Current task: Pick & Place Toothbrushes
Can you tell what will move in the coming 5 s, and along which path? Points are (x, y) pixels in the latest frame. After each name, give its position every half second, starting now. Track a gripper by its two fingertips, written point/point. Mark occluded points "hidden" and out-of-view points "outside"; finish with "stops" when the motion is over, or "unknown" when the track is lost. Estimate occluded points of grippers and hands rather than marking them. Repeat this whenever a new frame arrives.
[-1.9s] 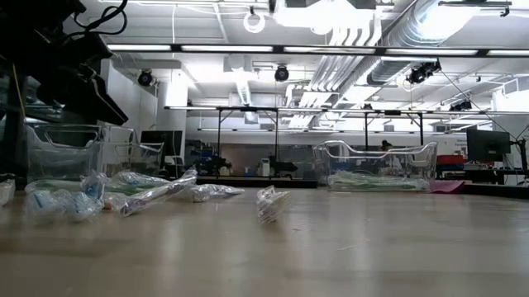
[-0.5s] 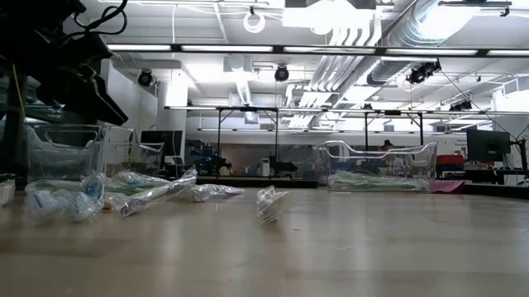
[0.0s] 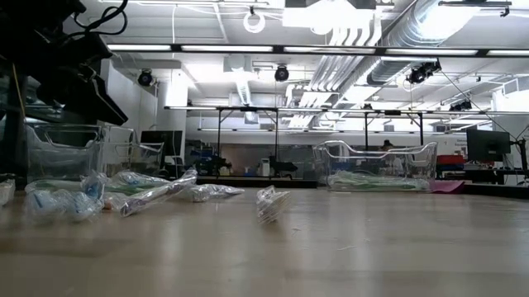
robot's right gripper: outside outside outside outside outside (426, 31)/(429, 45) (328, 71)/(345, 96) (265, 73)/(283, 100) (242, 139)/(264, 149) (256, 179)/(278, 183) (254, 198)/(276, 200)

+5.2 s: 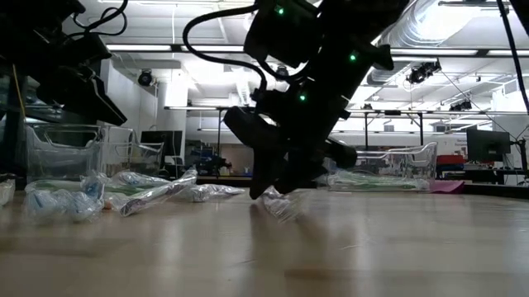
wrapped orange toothbrush: (282, 203) (322, 198) (283, 76) hidden hidden hidden (216, 10) (218, 17) (222, 30) (190, 46) (158, 62)
robot's left gripper: (122, 121)/(119, 124) (122, 122)/(119, 125) (122, 121)/(119, 125) (123, 122)/(119, 124) (160, 58)/(150, 52) (172, 25)/(161, 14) (193, 6)/outside (230, 3)/outside (226, 3)/(226, 2) (229, 32)/(229, 31) (184, 63)/(184, 63)
robot's right gripper: (254, 202)/(273, 203) (257, 198)/(259, 198) (226, 62)/(228, 63) outside outside outside outside outside outside outside outside

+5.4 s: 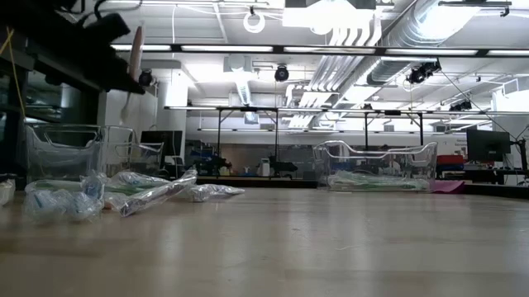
wrapped orange toothbrush: (132, 74) (119, 107) (106, 139) (94, 163) (87, 175) stops
robot's left gripper: (141, 89)/(142, 89) (125, 122)/(126, 122) (124, 147)/(126, 146) (106, 143)/(109, 142) (109, 142)/(112, 141) (131, 129)/(133, 128) (141, 69)/(141, 67) (150, 62)/(149, 60) (150, 56)/(149, 54) stops
robot's right gripper: outside outside outside outside/(302, 0) outside/(303, 1) outside/(301, 2) (266, 11)/(292, 31) (236, 47)/(256, 68) (225, 106)/(240, 120) (238, 171)/(226, 157) (220, 180)/(209, 162)

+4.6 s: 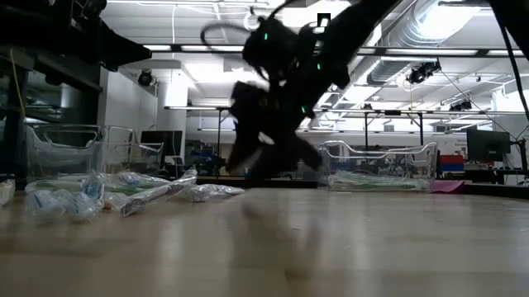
wrapped blue toothbrush: (207, 192) (207, 192) (207, 192) (207, 192) (211, 194) (231, 192) (237, 74) (257, 14) (265, 21) (264, 23) (262, 24)
robot's left gripper: (149, 55)/(148, 53) (149, 56)/(148, 55) (149, 56)/(148, 55) (149, 58)/(148, 56) (149, 59)/(147, 58) (148, 62)/(147, 60) (148, 62)/(147, 60) (155, 57)/(154, 55) (182, 50)/(179, 48) (196, 34)/(193, 31) (216, 16)/(214, 13)
robot's right gripper: (240, 185)/(226, 169) (218, 178)/(207, 160) (235, 159)/(219, 146) (227, 193)/(210, 179) (233, 198)/(225, 193) (234, 194)/(234, 193) (238, 80)/(238, 80) outside outside outside outside

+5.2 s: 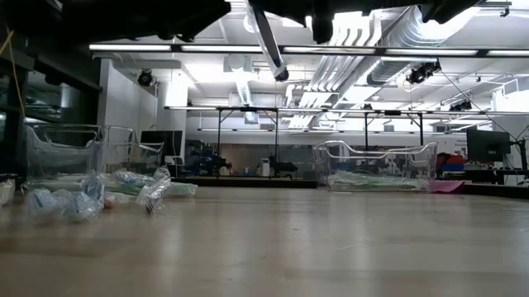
wrapped blue toothbrush: (261, 25) (260, 29) (258, 31) (256, 31) (255, 31) (253, 31) (247, 31) (227, 31) (171, 18) (121, 16) hidden
robot's left gripper: (228, 6)/outside outside outside outside outside outside outside outside outside outside outside
robot's right gripper: outside (250, 8)/(250, 9) (248, 19)/(249, 20) (247, 14)/(247, 15) (244, 14)/(245, 15) (244, 13)/(245, 17) outside outside outside/(266, 3) outside/(291, 4) outside/(295, 16)

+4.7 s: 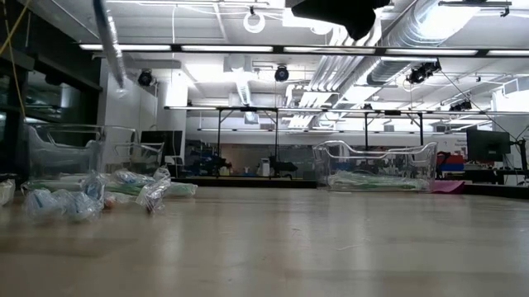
robot's left gripper: outside outside outside outside (19, 65)/outside (127, 74)/(117, 83) (127, 39)/(126, 46) (126, 55)/(126, 62) (131, 63)/(130, 68) (163, 96)/(160, 100) (168, 142)/(163, 147)
robot's right gripper: outside/(293, 11) outside/(295, 18) outside/(296, 21) outside/(297, 22) outside/(297, 22) (301, 13)/(303, 37) (268, 56)/(279, 79) (260, 79)/(270, 98) (325, 81)/(332, 92) (352, 95)/(358, 110) (350, 73)/(354, 92)

